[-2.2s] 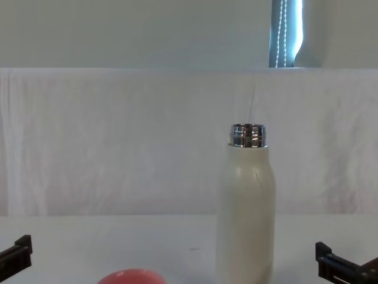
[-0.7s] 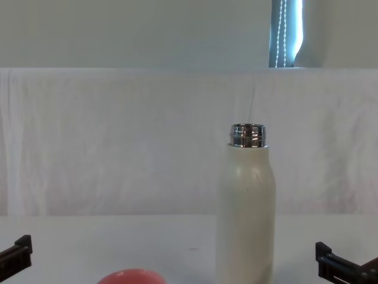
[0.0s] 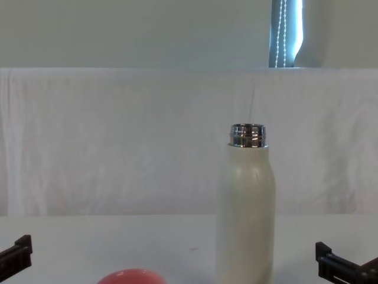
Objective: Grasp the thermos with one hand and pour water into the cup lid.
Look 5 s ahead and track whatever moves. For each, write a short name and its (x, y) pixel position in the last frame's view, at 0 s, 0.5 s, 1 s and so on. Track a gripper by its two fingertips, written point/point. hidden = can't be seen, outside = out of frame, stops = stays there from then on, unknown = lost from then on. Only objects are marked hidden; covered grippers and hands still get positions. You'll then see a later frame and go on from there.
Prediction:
right gripper: (320, 251)/(377, 235) (303, 243)/(362, 228) (287, 235)/(347, 221) (270, 228)/(331, 214) (256, 228)/(314, 214) (241, 229)/(298, 215) (226, 230)/(281, 216) (220, 233)/(275, 219) (214, 235)/(269, 221) (209, 233)/(261, 219) (211, 232)/(261, 219)

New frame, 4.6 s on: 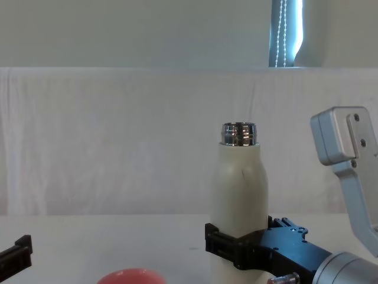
cream thermos with steel neck: (239, 215) (242, 216) (255, 204) (262, 195) (269, 186) (276, 176) (275, 179) (269, 183) (261, 187) (259, 188) (252, 193)
right gripper: (209, 232)/(260, 219) (211, 233)/(262, 220) (223, 214)/(275, 202) (230, 204)/(282, 192) (237, 194)/(290, 183) (243, 184)/(297, 174) (242, 187)/(296, 177) (238, 197)/(290, 177) (234, 208)/(283, 176) (234, 214)/(276, 172) (234, 222)/(267, 169)

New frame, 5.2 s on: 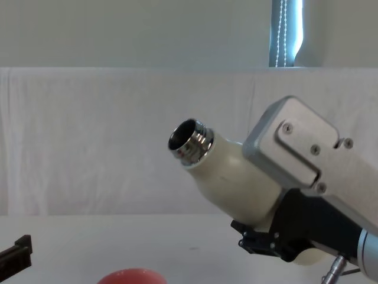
cream thermos with steel neck: (250, 195) (243, 201) (238, 206) (234, 213) (229, 221) (228, 226) (230, 219) (234, 214) stops
right gripper: (234, 225)/(263, 168) (236, 233)/(258, 169) (240, 239)/(256, 173) (240, 245)/(251, 177) (236, 252)/(241, 183) (235, 257)/(235, 188) (237, 252)/(236, 182) (242, 246)/(239, 177) stops

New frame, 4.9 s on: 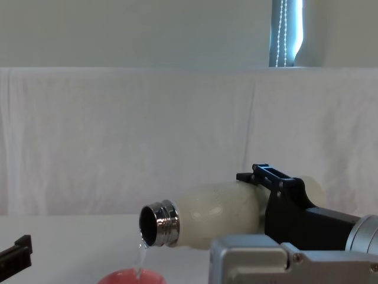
cream thermos with steel neck: (234, 213) (234, 213) (230, 211) (223, 201) (235, 189) (259, 186) (292, 194) (298, 198) (283, 196) (276, 194) (270, 191)
right gripper: (239, 246)/(238, 177) (237, 246)/(242, 177) (232, 245)/(241, 176) (219, 233)/(239, 165) (222, 224)/(259, 162) (236, 216)/(286, 168) (261, 209)/(319, 181) (263, 205)/(323, 192) (249, 202)/(306, 192) (242, 200)/(298, 190) (236, 197)/(292, 187)

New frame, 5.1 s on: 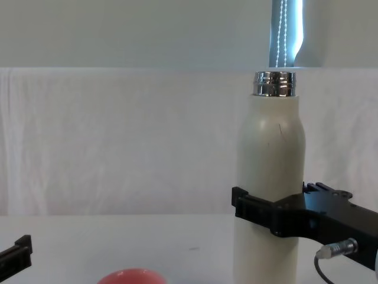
cream thermos with steel neck: (269, 191) (266, 189) (256, 198) (246, 208) (237, 217) (238, 223) (239, 227) (240, 227) (242, 227) (245, 228) (247, 228)
right gripper: (235, 196)/(291, 186) (232, 195)/(288, 185) (222, 208)/(278, 196) (213, 220)/(268, 207) (205, 232)/(261, 217) (206, 238)/(261, 224) (208, 241)/(263, 227) (210, 237)/(268, 223) (216, 234)/(275, 220) (237, 230)/(297, 217) (263, 232)/(325, 217)

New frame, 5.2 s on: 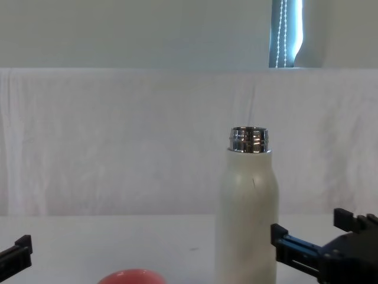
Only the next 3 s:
right gripper: (275, 234)/(338, 218) (300, 243)/(367, 225) (310, 248)/(377, 233) (309, 245)/(376, 230) (299, 241)/(365, 225) (285, 241)/(351, 223) (285, 241)/(350, 224)

